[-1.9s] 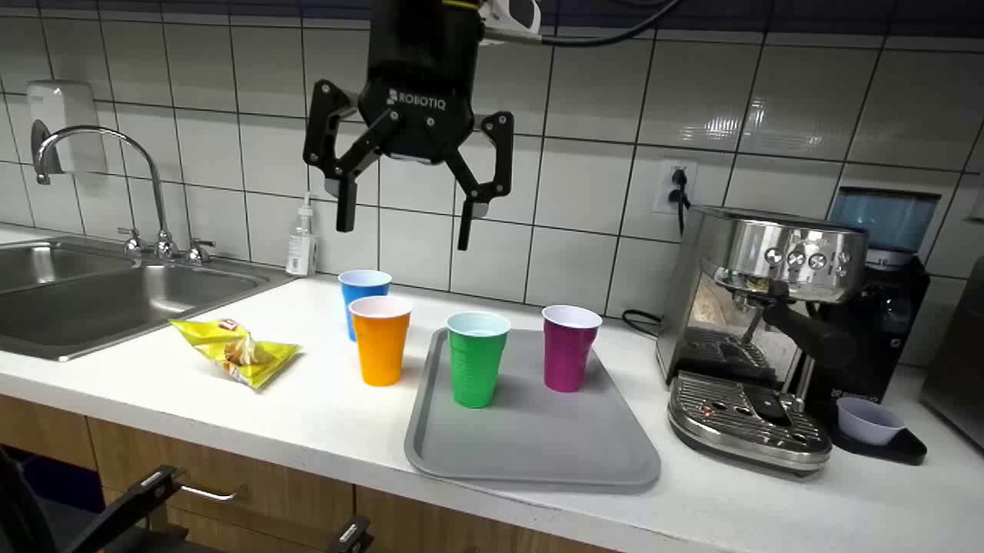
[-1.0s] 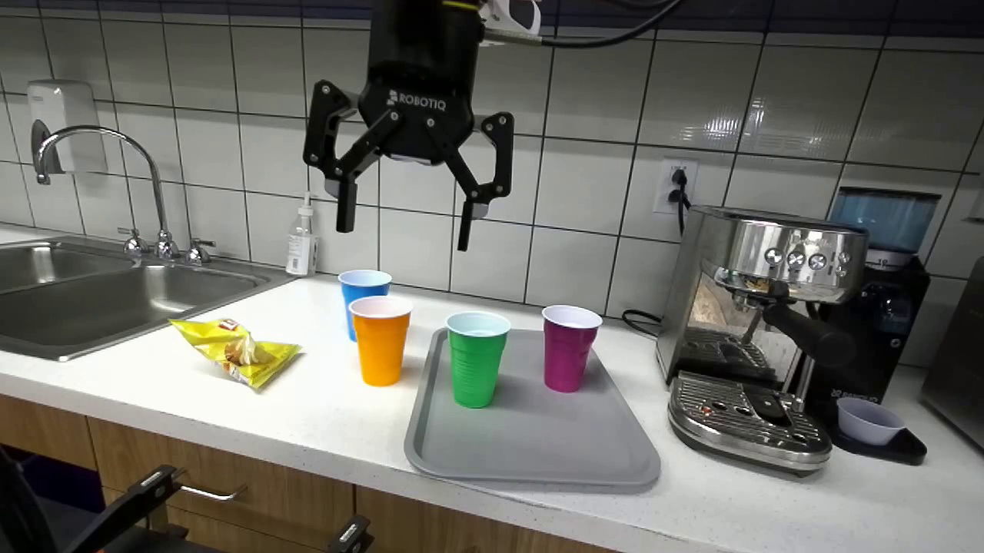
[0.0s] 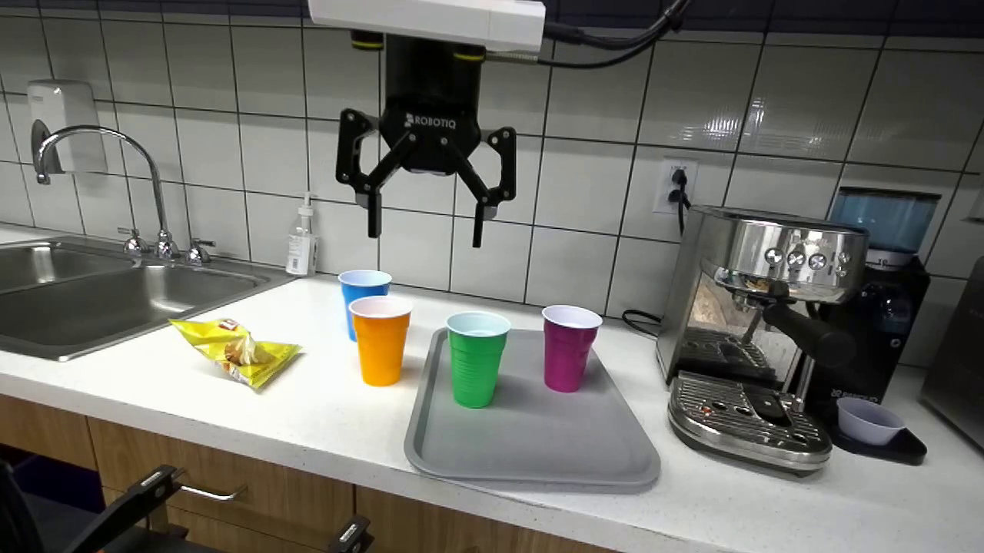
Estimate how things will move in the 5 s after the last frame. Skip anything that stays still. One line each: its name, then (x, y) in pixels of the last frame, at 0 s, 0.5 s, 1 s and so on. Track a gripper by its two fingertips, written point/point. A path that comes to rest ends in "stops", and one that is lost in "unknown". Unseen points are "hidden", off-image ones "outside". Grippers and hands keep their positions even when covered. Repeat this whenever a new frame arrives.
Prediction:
green plastic cup: (477, 359) (477, 359) (477, 359) (477, 359) (477, 359) (477, 359) (477, 359) (477, 359) (481, 356) (484, 351) (481, 323)
gripper: (474, 245)/(380, 238) (475, 272)/(391, 268) (483, 300)/(406, 300) (496, 312)/(427, 314) (495, 318)/(431, 322) (487, 326)/(426, 332) (486, 338)/(426, 345) (472, 346)/(437, 351) (458, 349)/(455, 350) (462, 341)/(459, 342) (469, 309)/(466, 310)

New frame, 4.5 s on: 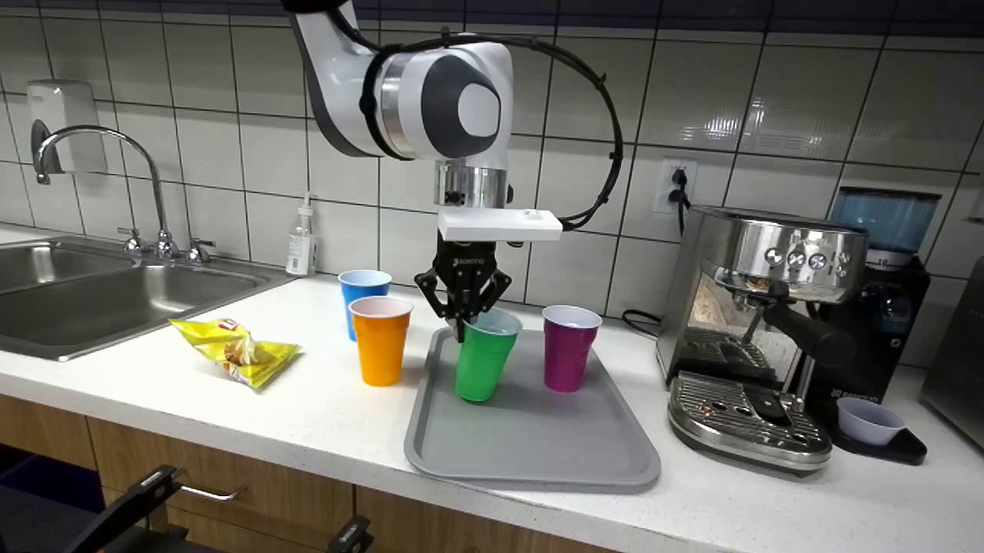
green plastic cup: (484, 353) (482, 325) (479, 296) (474, 269) (460, 243) (432, 235) (404, 241) (390, 248) (387, 262) (384, 273) (382, 280)
gripper: (462, 342)/(459, 343) (469, 312)/(466, 312) (465, 281)/(462, 282) (449, 261)/(446, 261) (436, 234)/(433, 235) (404, 228)/(401, 228) (375, 232)/(372, 233) (362, 239)/(359, 240) (359, 254)/(355, 255) (359, 262)/(356, 262) (356, 267)/(353, 268)

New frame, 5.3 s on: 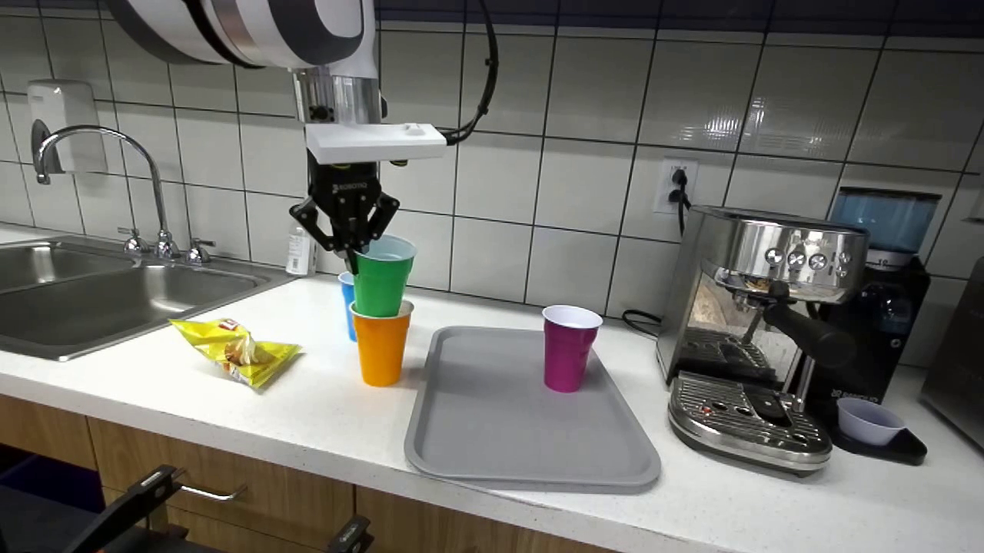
green plastic cup: (381, 284) (385, 296) (386, 303) (386, 312) (384, 331) (382, 338) stops
gripper: (356, 272)/(352, 273) (360, 282)/(357, 283) (366, 291)/(363, 292) (361, 300)/(358, 301) (368, 302)/(352, 307) (388, 285)/(339, 301) (425, 274)/(367, 290) (463, 269)/(403, 280) (480, 265)/(418, 270) (480, 266)/(418, 271) (497, 263)/(436, 268)

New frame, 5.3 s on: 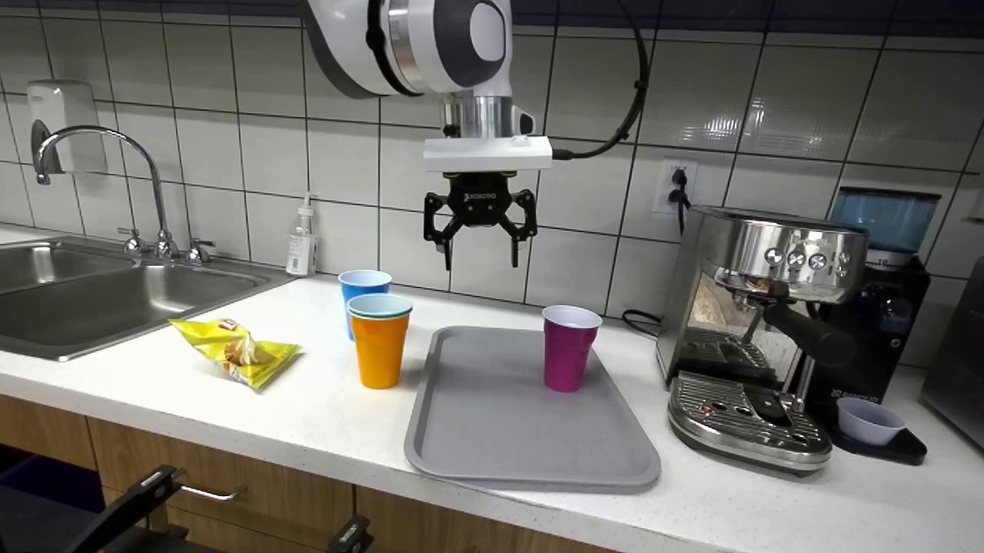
purple plastic cup: (569, 347) (569, 347) (569, 347) (569, 347) (569, 347) (569, 347) (569, 347) (568, 347) (565, 344) (562, 323) (559, 302)
gripper: (512, 266)/(452, 271) (538, 280)/(479, 285) (556, 294)/(498, 298) (565, 306)/(510, 310) (569, 319)/(514, 323) (569, 327)/(514, 331) (568, 329)/(515, 331) (554, 337)/(531, 338) (543, 338)/(541, 338) (548, 324)/(546, 324) (541, 295)/(540, 295)

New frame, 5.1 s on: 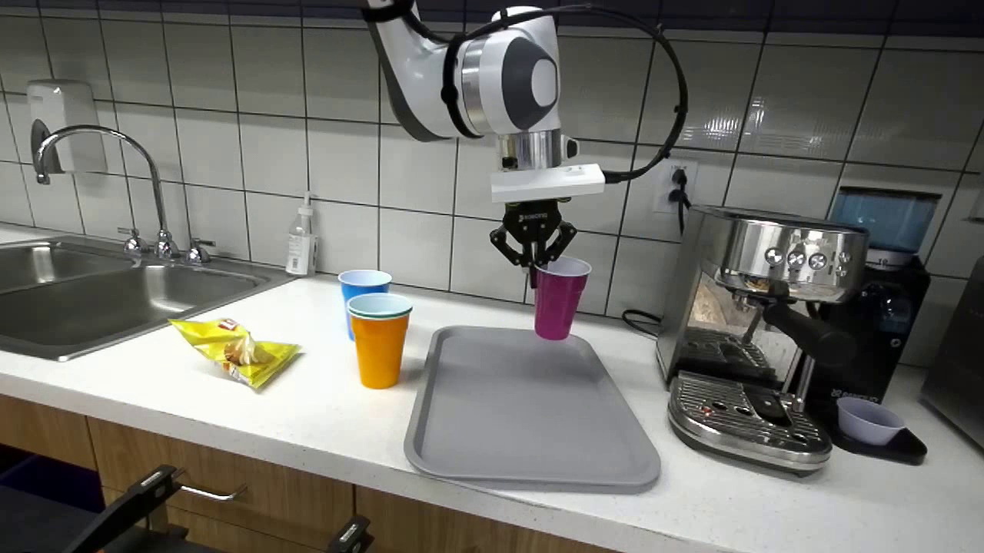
purple plastic cup: (558, 296) (544, 275) (523, 258) (492, 247) (470, 241) (456, 241) (437, 242) (421, 240) (404, 241) (391, 250) (384, 261)
gripper: (537, 289)/(535, 289) (522, 269)/(521, 269) (499, 251)/(497, 251) (469, 239)/(467, 239) (445, 230)/(444, 230) (433, 231)/(431, 232) (414, 232)/(412, 232) (398, 229)/(396, 230) (379, 228)/(377, 228) (366, 239)/(365, 239) (360, 249)/(358, 249)

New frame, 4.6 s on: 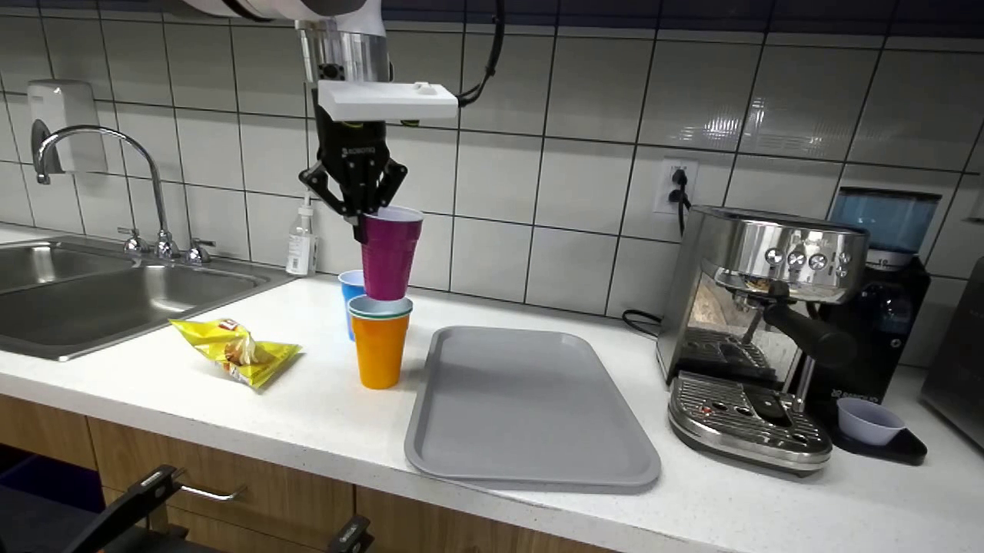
purple plastic cup: (389, 252) (383, 263) (381, 269) (379, 274) (381, 283) (383, 294) (383, 304) (382, 321) (381, 333) stops
gripper: (364, 241)/(363, 241) (359, 251)/(357, 251) (355, 255)/(354, 256) (353, 260)/(352, 261) (356, 272)/(354, 272) (359, 283)/(357, 284) (358, 294)/(356, 295) (368, 292)/(346, 299) (386, 274)/(332, 293) stops

